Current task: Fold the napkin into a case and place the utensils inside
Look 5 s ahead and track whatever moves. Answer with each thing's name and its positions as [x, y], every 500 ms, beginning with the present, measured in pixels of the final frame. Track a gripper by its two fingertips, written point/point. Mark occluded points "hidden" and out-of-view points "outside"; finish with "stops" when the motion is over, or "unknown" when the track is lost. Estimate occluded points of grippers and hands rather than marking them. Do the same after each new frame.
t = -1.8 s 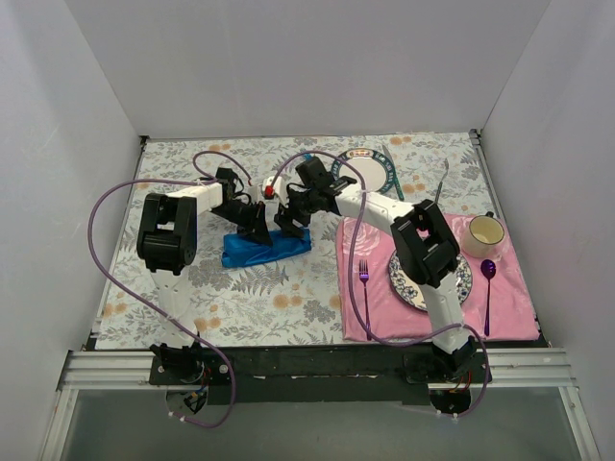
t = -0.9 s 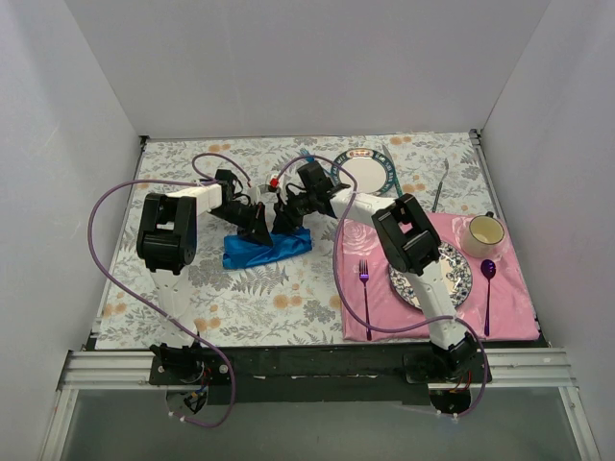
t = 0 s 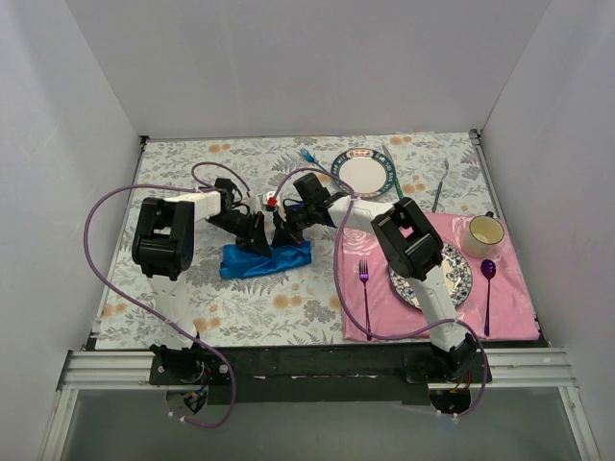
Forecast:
robot's right gripper: [272, 246]/[272, 246] [272, 246]/[272, 246] [272, 246]/[272, 246] [270, 230]/[272, 216] [289, 247]/[291, 229] [295, 249]/[295, 245] [294, 246]/[294, 245] [293, 245]/[293, 245] [293, 246]/[294, 242] [293, 237]/[295, 226] [297, 242]/[298, 236]

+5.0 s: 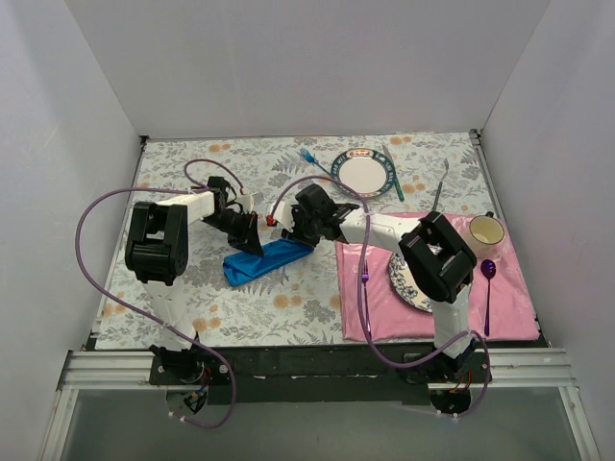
robot's right gripper: [297, 242]/[298, 236] [297, 243]/[297, 243] [297, 244]/[297, 243] [285, 243]/[286, 240] [274, 236]/[274, 236] [274, 242]/[274, 242] [275, 243]/[275, 243] [275, 244]/[275, 244] [280, 240]/[283, 226] [296, 245]/[299, 231] [301, 239]/[301, 239]

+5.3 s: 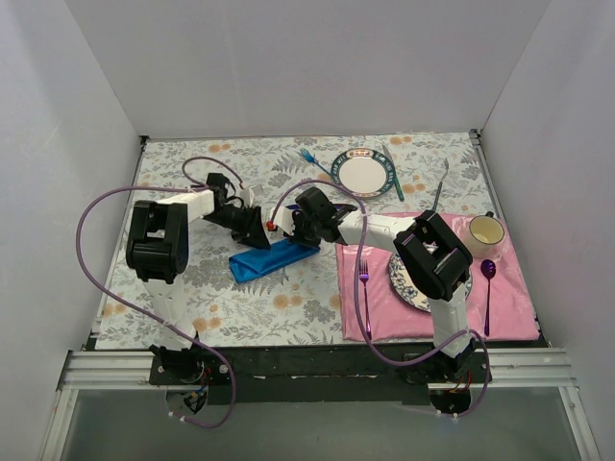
robot's left gripper: [265, 247]/[270, 247] [264, 240]/[267, 239] [270, 266]/[270, 265] [269, 266]/[270, 265] [269, 265]/[270, 265] [268, 266]/[268, 265] [265, 265]/[266, 265] [265, 265]/[266, 265] [265, 265]/[266, 265] [265, 266]/[266, 265] [261, 255]/[267, 252]
robot's right gripper: [301, 239]/[301, 239] [301, 238]/[301, 238] [302, 237]/[302, 237] [305, 235]/[307, 227] [311, 242]/[312, 237] [312, 244]/[312, 244] [302, 243]/[305, 234] [302, 247]/[303, 245] [304, 255]/[305, 253] [290, 255]/[291, 251] [289, 255]/[290, 253]

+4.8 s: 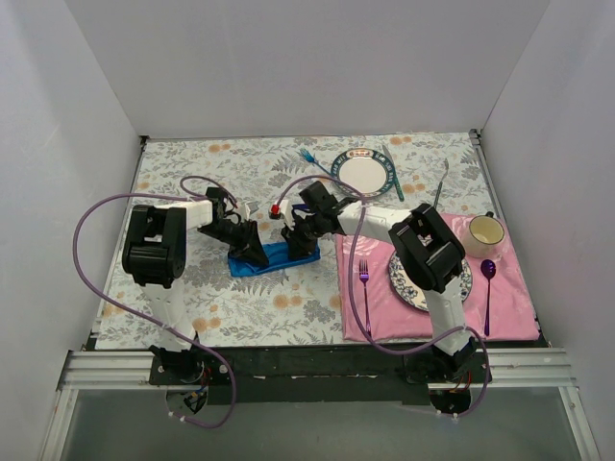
blue folded napkin: [274, 258] [272, 256] [272, 256] [272, 256] [272, 256] [265, 244] [262, 242] [263, 250] [263, 247] stops
robot's left gripper: [265, 264]/[268, 262] [247, 222]/[255, 221] [258, 238]/[266, 240] [266, 244]/[270, 246] [268, 247]/[269, 248] [261, 229]/[262, 230] [259, 238]/[260, 239] [259, 247]/[260, 249] [260, 246]/[261, 247] [260, 238]/[261, 240] [260, 237]/[261, 238]
robot's right gripper: [289, 258]/[290, 255] [289, 255]/[289, 252] [288, 253]/[289, 251] [289, 253]/[289, 251] [288, 254]/[289, 250] [287, 233]/[293, 218] [297, 207]/[307, 192] [297, 215]/[305, 200] [290, 222]/[294, 203] [288, 236]/[285, 216] [280, 242]/[277, 229]

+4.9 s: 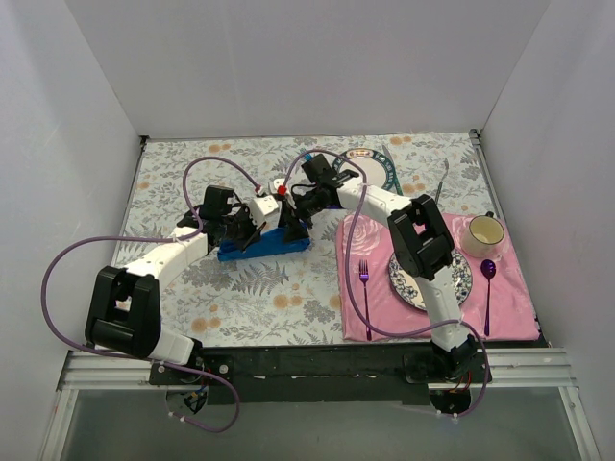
blue folded napkin: [263, 244] [263, 244] [263, 245] [263, 234] [264, 240] [266, 252] [266, 256] [266, 256] [268, 259] [265, 259] [261, 258]
robot's left gripper: [260, 237]/[261, 238] [260, 237]/[261, 238] [260, 237]/[261, 238] [238, 214]/[250, 225] [195, 201]/[217, 207] [194, 210]/[217, 214] [214, 229]/[226, 232] [240, 259]/[242, 260] [234, 263]/[237, 264] [232, 258]/[236, 259] [232, 249]/[238, 250]
robot's right gripper: [281, 243]/[278, 228] [281, 239]/[279, 230] [282, 240]/[282, 240] [282, 233]/[282, 233] [283, 234]/[283, 234] [286, 258]/[285, 254] [284, 272]/[276, 248] [294, 234]/[294, 229] [301, 263]/[300, 261] [298, 264]/[297, 256] [298, 284]/[297, 278]

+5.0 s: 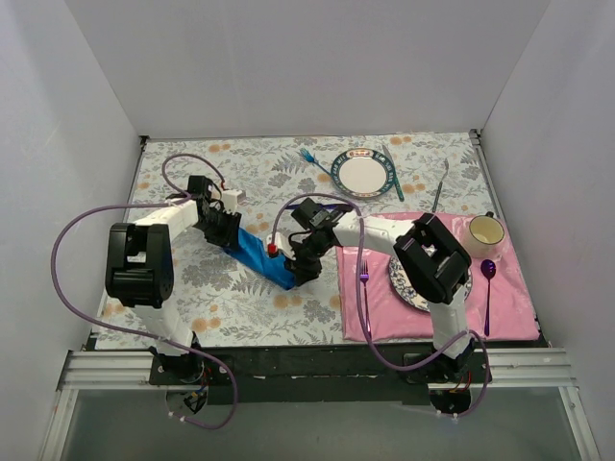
blue folded napkin: [260, 257] [253, 258] [254, 259] [251, 259] stops
purple knife: [319, 206] [319, 206] [319, 206] [319, 206] [319, 206] [319, 206] [319, 206] [313, 204] [306, 198] [308, 186] [309, 186]
robot's left gripper: [232, 248]/[238, 250] [228, 239]/[238, 241] [220, 231]/[229, 231] [229, 231]/[236, 230] [220, 206]/[244, 208] [207, 158]/[236, 168] [215, 172]/[241, 178] [217, 177]/[242, 182] [216, 180]/[241, 184] stops
robot's right gripper: [296, 285]/[295, 279] [271, 289]/[268, 279] [274, 264]/[273, 256] [272, 287]/[271, 279] [274, 242]/[276, 219] [317, 185]/[322, 158] [330, 206]/[332, 185] [329, 212]/[330, 199] [309, 206]/[309, 206] [306, 212]/[306, 206] [309, 190]/[317, 179]

